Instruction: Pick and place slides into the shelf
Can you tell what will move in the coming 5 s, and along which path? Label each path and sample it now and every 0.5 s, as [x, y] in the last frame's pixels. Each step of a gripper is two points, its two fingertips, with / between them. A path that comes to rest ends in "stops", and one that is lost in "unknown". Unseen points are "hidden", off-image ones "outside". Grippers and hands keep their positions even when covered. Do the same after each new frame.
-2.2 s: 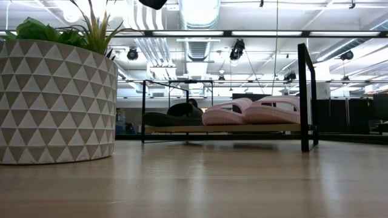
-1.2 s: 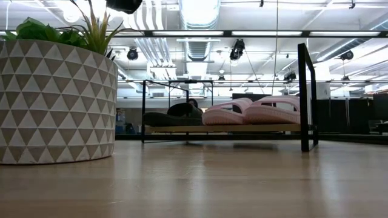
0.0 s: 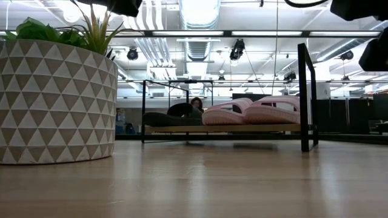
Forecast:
black slide sandal: hidden hidden hidden hidden hidden [334, 19] [256, 5] hidden hidden hidden hidden
robot's left gripper: outside [139, 10]/[116, 1] [145, 11]/[124, 2] [146, 12]/[126, 3] [151, 18]/[135, 12] [151, 18]/[135, 10] outside outside outside outside outside

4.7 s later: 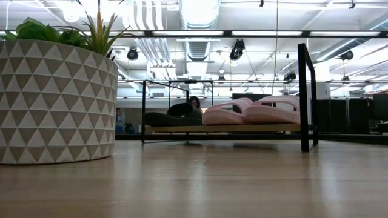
black slide sandal: hidden hidden hidden hidden hidden hidden hidden [202, 12] [202, 43] [205, 70] [204, 90]
robot's left gripper: outside outside outside outside outside outside outside outside [189, 29]/[191, 31] [196, 53]/[198, 54] [197, 79]/[199, 81]

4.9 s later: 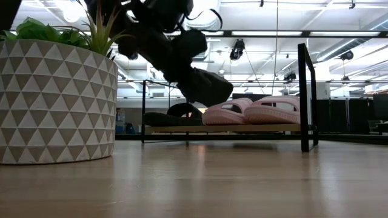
black slide sandal: [205, 87] [202, 102] [197, 108] [196, 110] stops
robot's left gripper: [197, 75]/[198, 77] [195, 93]/[196, 95] [192, 96]/[193, 99] [200, 93]/[206, 109] [203, 62]/[207, 72] [202, 60]/[203, 70] [204, 79]/[204, 90] [211, 86]/[211, 99] [208, 94]/[208, 101] [202, 97]/[202, 99] [203, 97]/[203, 97]

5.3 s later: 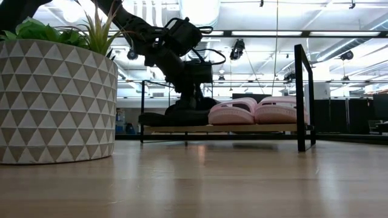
robot's left gripper: [204, 96]/[204, 99] [212, 83]/[211, 97] [206, 24]/[200, 18] [164, 3]/outside [122, 11]/[122, 11] [96, 34]/[96, 34] [101, 52]/[101, 52] [101, 53]/[101, 53] [103, 58]/[103, 58] [103, 60]/[103, 60] [103, 61]/[103, 61]
robot's right gripper: outside outside outside outside outside outside outside [322, 5]/[322, 5] outside [296, 30]/[296, 30] [308, 35]/[308, 35]

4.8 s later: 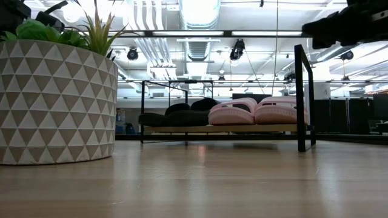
robot's left gripper: [103, 61]/[103, 61] [103, 61]/[103, 61] [100, 58]/[100, 58] [96, 51]/[96, 51] stops
robot's right gripper: [301, 30]/[301, 30] [319, 36]/[319, 36] [320, 50]/[320, 50] stops

